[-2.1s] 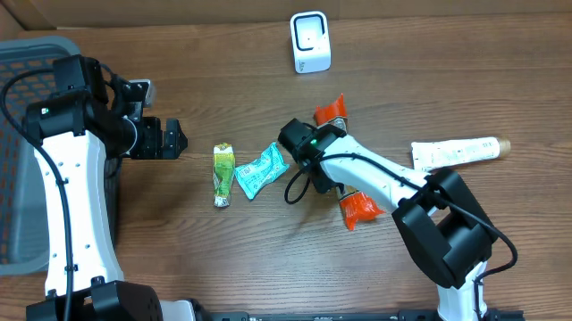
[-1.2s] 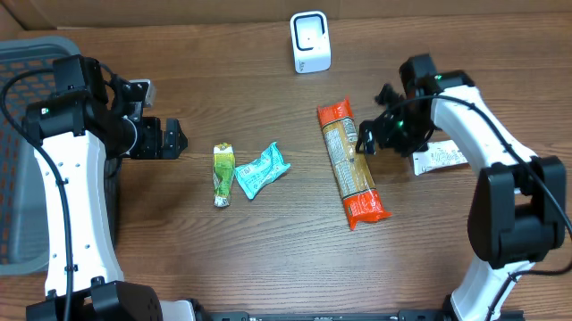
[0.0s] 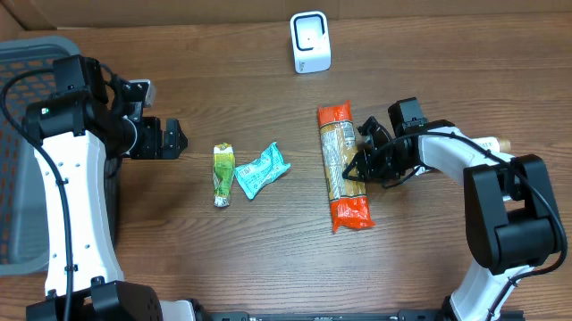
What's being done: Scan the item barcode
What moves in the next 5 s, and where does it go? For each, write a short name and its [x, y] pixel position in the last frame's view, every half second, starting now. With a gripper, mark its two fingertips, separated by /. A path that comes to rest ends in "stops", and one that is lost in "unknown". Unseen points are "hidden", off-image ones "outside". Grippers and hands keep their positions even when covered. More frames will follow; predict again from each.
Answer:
orange spaghetti packet: [344, 166] [349, 160] [337, 119] [339, 117] [369, 112] [360, 129] [350, 147] [346, 152] [331, 147] [330, 104] [332, 59]
robot's right gripper: [347, 178]/[353, 178] [350, 163]/[354, 164] [335, 134]/[338, 133] [345, 128]/[348, 127] [372, 135]/[375, 134] [332, 179]/[352, 165] [338, 163]/[371, 145] [340, 173]/[366, 157] [343, 165]/[346, 164] [336, 107]/[337, 106] [330, 70]/[333, 69]

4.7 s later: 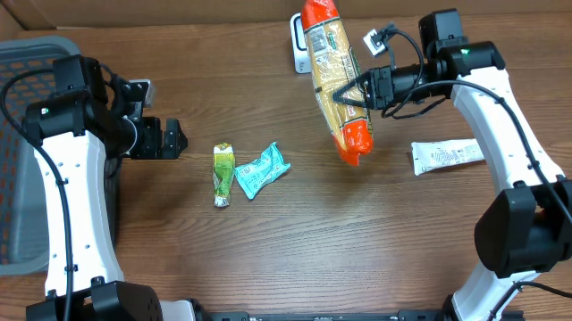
orange spaghetti packet: [336, 78] [330, 47] [332, 33] [340, 33] [341, 39] [404, 46] [478, 104] [465, 115] [460, 119] stops
robot's right gripper: [335, 97]/[336, 97] [331, 59]/[336, 57] [344, 52]/[348, 49] [353, 50]/[356, 46] [354, 53]/[357, 50] [426, 54]/[432, 55] [459, 115]/[462, 120] [449, 113]/[470, 145] [398, 78]/[434, 96] [294, 146]/[326, 139] [277, 161]/[303, 151]

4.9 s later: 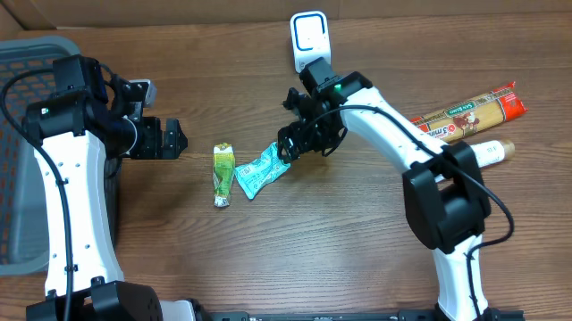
teal packet: [262, 170] [262, 170] [270, 174] [314, 145] [322, 149] [320, 157] [319, 162] [325, 155] [338, 125] [352, 108] [350, 98]
robot's right gripper: [280, 158]/[308, 149] [264, 158]/[284, 150] [279, 162]/[279, 162] [337, 119]/[337, 119] [330, 151]/[355, 151] [333, 154]/[353, 151] [329, 154]/[334, 153] [339, 145]/[340, 145] [353, 116]/[353, 116] [373, 95]/[373, 95] [367, 97]/[367, 97]

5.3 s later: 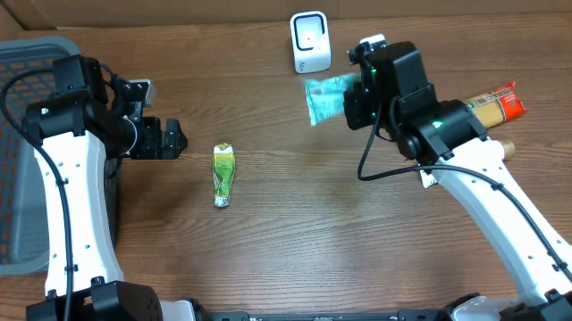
teal packet: [334, 96] [330, 45] [328, 5] [331, 8] [330, 12] hidden hidden [461, 112] [468, 144] stops
robot's right gripper: [354, 87]/[354, 87] [341, 20]/[341, 20] [321, 10]/[321, 10] [332, 7]/[332, 7] [331, 12]/[331, 12] [348, 4]/[348, 4] [433, 68]/[433, 68] [492, 125]/[497, 126] [448, 86]/[488, 102] [292, 97]/[323, 98] [229, 162]/[259, 153]

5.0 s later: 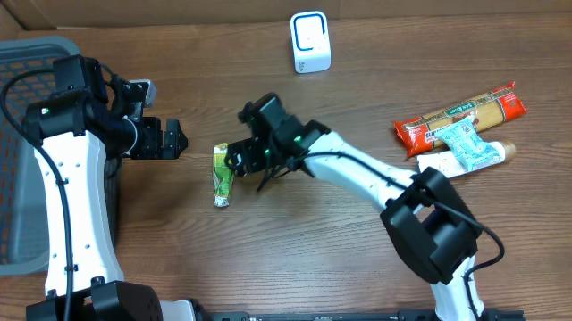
green pouch: [223, 175] [238, 175] [243, 175] [242, 175] [245, 170] [256, 159] [265, 151] [265, 151] [266, 151] [270, 152] [270, 147]
robot's right gripper: [229, 162]/[259, 153] [230, 183]/[253, 175] [263, 163]/[282, 162] [226, 181]/[254, 167] [240, 182]/[270, 168] [255, 174]/[285, 162] [288, 146]/[325, 145] [243, 149]/[280, 155] [247, 148]/[283, 154] [288, 157]/[324, 159] [271, 122]/[305, 124]

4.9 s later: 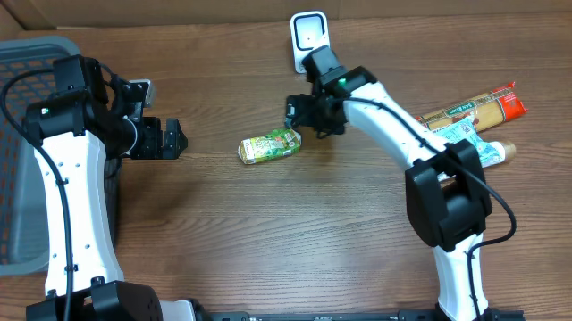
green pouch: [270, 146] [268, 149] [266, 152] [292, 156] [317, 160] [320, 160] [317, 160] [316, 160] [316, 160] hidden [297, 163]
robot's right gripper: [283, 121]/[316, 125] [232, 113]/[265, 107] [219, 159]/[247, 145] [281, 166]/[312, 157] [312, 164]/[341, 147] [323, 155]/[355, 139] [318, 168]/[347, 151] [305, 180]/[331, 158] [309, 182]/[331, 162] [340, 164]/[341, 163] [301, 172]/[302, 172]

